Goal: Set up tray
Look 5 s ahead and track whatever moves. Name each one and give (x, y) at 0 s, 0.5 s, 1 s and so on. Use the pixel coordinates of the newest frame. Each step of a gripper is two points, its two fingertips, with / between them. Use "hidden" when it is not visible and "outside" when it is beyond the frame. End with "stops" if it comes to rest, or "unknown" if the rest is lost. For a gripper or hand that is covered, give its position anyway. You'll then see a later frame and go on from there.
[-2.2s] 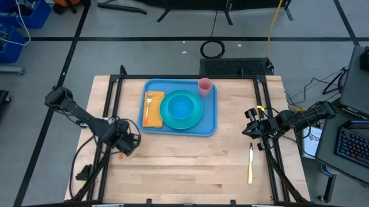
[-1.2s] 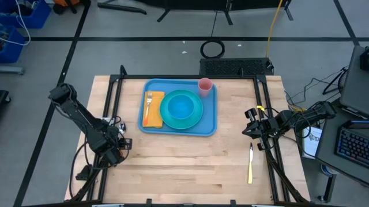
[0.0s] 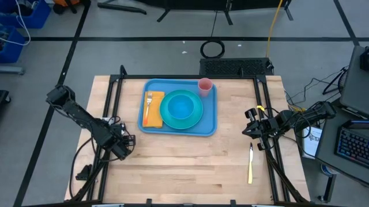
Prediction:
orange-handled spoon: (122, 141) (122, 141) (123, 140) (126, 139) (130, 138) (134, 137) (140, 128) (145, 116) (149, 109) stops
robot's left gripper: (118, 141)/(124, 141) (121, 141)/(124, 141) (124, 141)/(124, 141) (126, 140)/(127, 140) (131, 141)/(131, 141) (136, 140)/(136, 140) (141, 130)/(142, 130) (147, 118)/(147, 118) (149, 109)/(150, 109) (152, 108)/(153, 108) (154, 108)/(154, 108)

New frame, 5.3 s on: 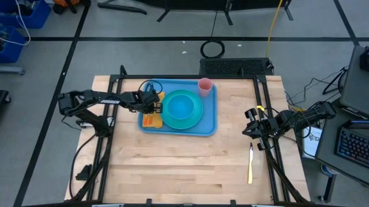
robot's left gripper: (153, 109)/(153, 109) (152, 110)/(152, 110) (153, 109)/(154, 109) (153, 109)/(154, 109) (153, 110)/(154, 110) (153, 110)/(154, 110) (150, 109)/(156, 109) (152, 105)/(156, 106) (157, 100)/(158, 100) (159, 96)/(159, 96) (160, 96)/(160, 96)

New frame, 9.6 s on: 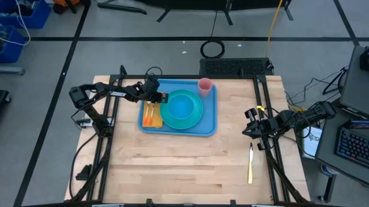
robot's left gripper: (164, 98)/(164, 98) (162, 98)/(162, 98) (164, 98)/(164, 98) (176, 92)/(177, 92) (190, 115)/(191, 116) (208, 137)/(209, 138) (189, 131)/(189, 132) (172, 128)/(172, 129) (163, 123)/(163, 124) stops
robot's right gripper: (242, 134)/(241, 134) (242, 134)/(241, 134) (242, 134)/(241, 134) (242, 134)/(241, 134) (242, 134)/(241, 134) (241, 134)/(241, 134) (241, 134)/(241, 134) (242, 133)/(242, 133) (245, 130)/(244, 130) (220, 137)/(220, 135) (232, 153)/(234, 151)

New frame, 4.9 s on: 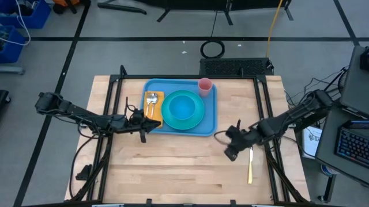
yellow-handled knife: (251, 163) (251, 163) (251, 163) (251, 163) (251, 164) (250, 164) (237, 162) (223, 159) (211, 155) (201, 142) (203, 133)
robot's left gripper: (161, 123)/(161, 124) (161, 127)/(161, 128) (160, 130)/(160, 131) (159, 132)/(159, 133) (159, 133)/(159, 134) (159, 133)/(159, 134) (159, 133)/(159, 134) (159, 134)/(159, 135) (159, 133)/(159, 134) (165, 142)/(165, 142) (176, 137)/(176, 137)
robot's right gripper: (224, 150)/(225, 148) (248, 166)/(254, 163) (249, 174)/(256, 172) (250, 172)/(257, 170) (251, 172)/(256, 170) (251, 171)/(252, 170) (239, 169)/(240, 168) (227, 167)/(228, 166) (212, 159)/(213, 158) (201, 148)/(201, 147) (200, 139)/(199, 138)

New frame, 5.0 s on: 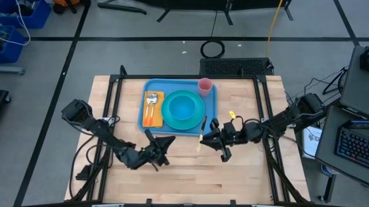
yellow-handled knife: (202, 134) (208, 126) (210, 116) (211, 114) (212, 114) (211, 113) (211, 113) (210, 112) stops
robot's left gripper: (175, 137)/(175, 137) (181, 139)/(183, 142) (188, 135)/(191, 140) (196, 132)/(199, 135) (193, 134)/(197, 137) (196, 130)/(200, 134) (198, 129)/(201, 132) (198, 129)/(200, 131) (197, 128)/(199, 129) (195, 130)/(196, 131) (193, 130)/(194, 131)
robot's right gripper: (200, 140)/(200, 138) (203, 133)/(203, 131) (206, 122)/(205, 121) (207, 121)/(206, 120) (208, 121)/(207, 119) (208, 120)/(207, 119) (205, 120)/(204, 118) (205, 119)/(205, 117) (205, 119)/(204, 118) (204, 120)/(203, 119) (202, 121)/(201, 120)

